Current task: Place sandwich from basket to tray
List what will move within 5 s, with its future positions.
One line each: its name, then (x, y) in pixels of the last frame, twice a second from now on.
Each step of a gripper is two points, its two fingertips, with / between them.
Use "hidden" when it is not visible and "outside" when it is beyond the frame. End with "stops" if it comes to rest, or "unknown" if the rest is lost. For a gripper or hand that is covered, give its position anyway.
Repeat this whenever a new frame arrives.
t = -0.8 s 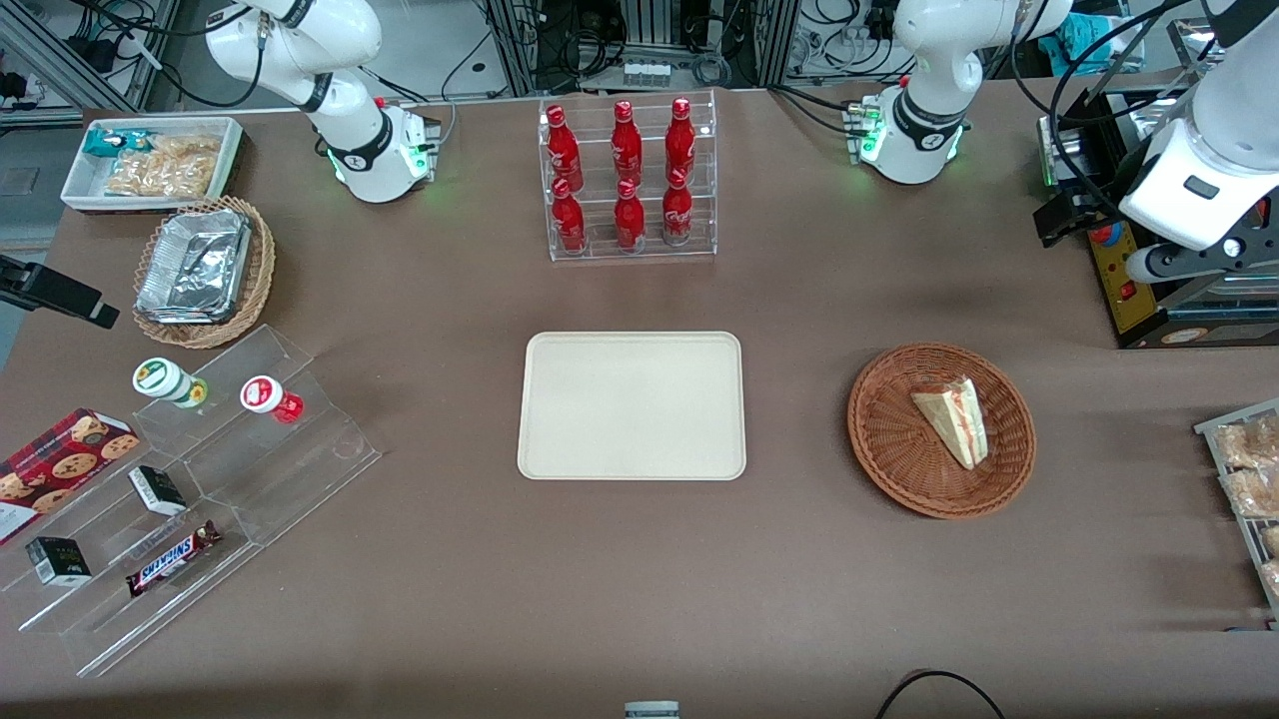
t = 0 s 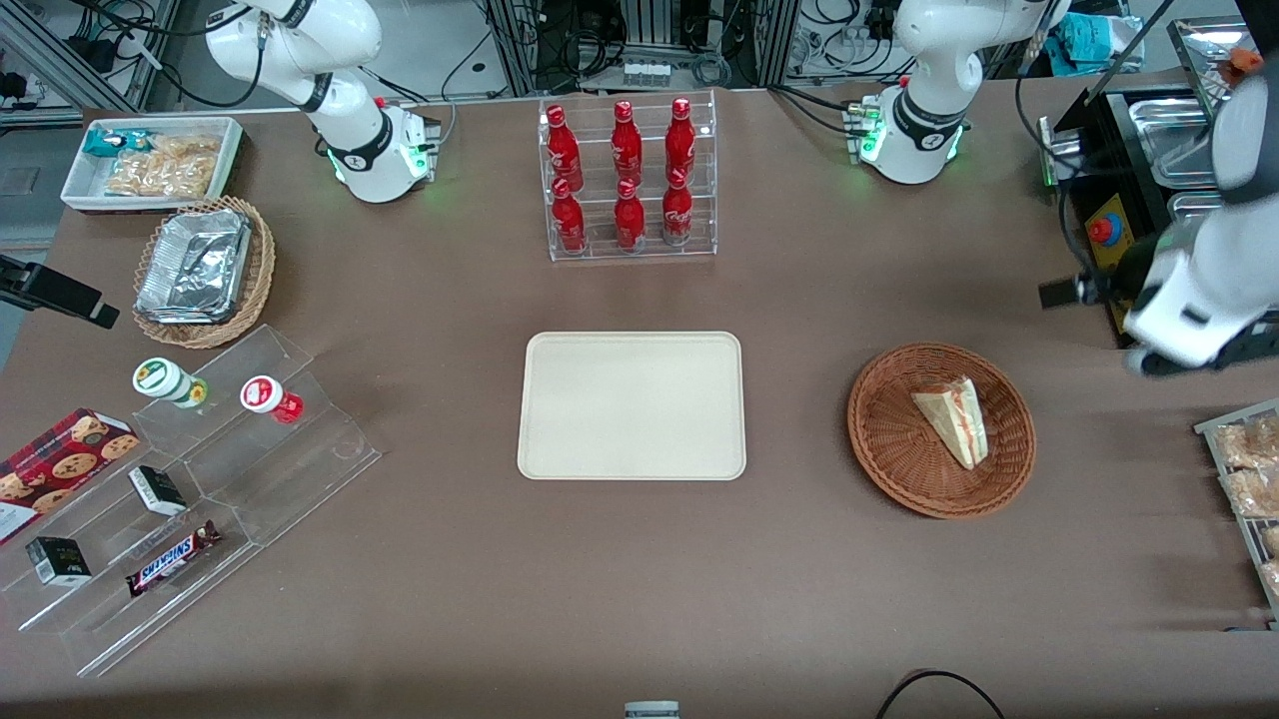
wrapped triangular sandwich: (955, 419) (955, 419) (955, 419) (955, 419) (954, 420) (950, 425) (888, 422) (768, 405) (677, 392) (643, 393) (632, 390)
gripper: (1047, 297)/(1123, 281) (996, 386)/(1051, 366) (971, 396)/(1017, 369) (964, 415)/(1008, 384) (924, 425)/(966, 396) (933, 417)/(956, 402) (915, 424)/(927, 418) (749, 368)/(758, 366) (662, 368)/(670, 366) (626, 373)/(638, 371) (606, 386)/(654, 374)

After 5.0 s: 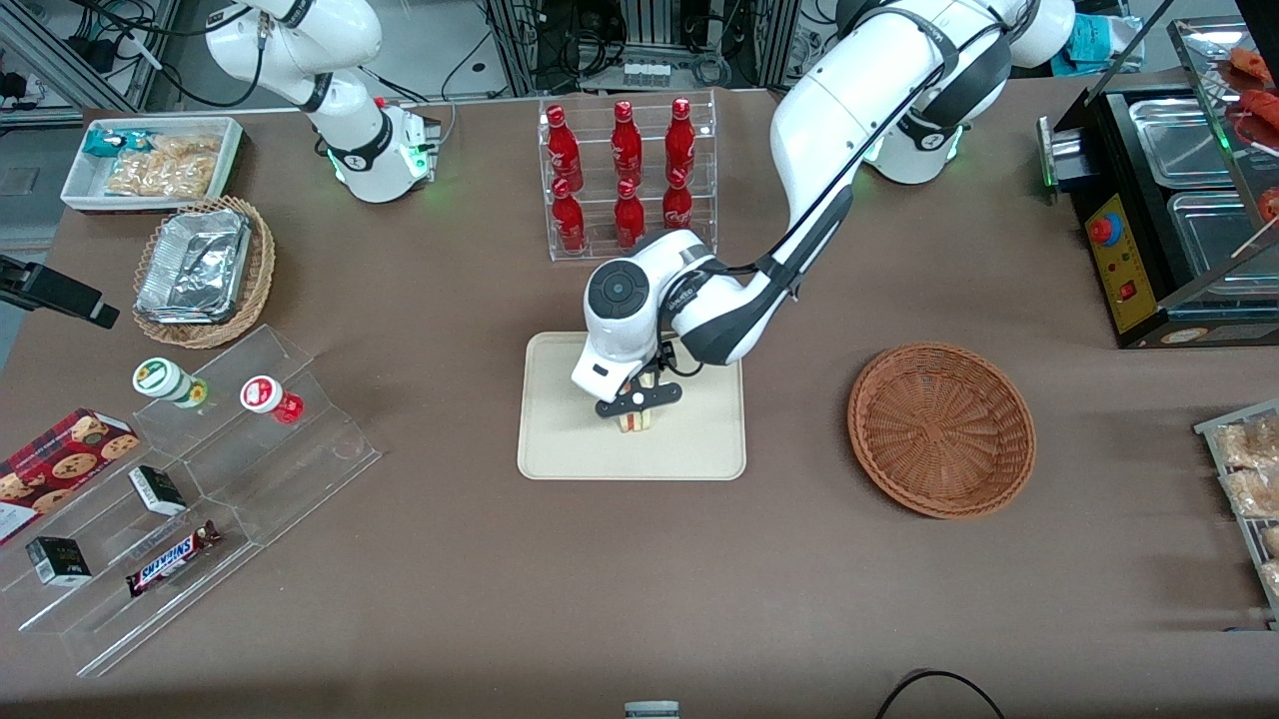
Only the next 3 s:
gripper: (606, 386)/(654, 374) (617, 411)/(670, 394) (716, 427)/(769, 398) (890, 409)/(952, 384) (1027, 362)/(1096, 341) (1027, 289)/(1104, 279) (1006, 291)/(1082, 275)

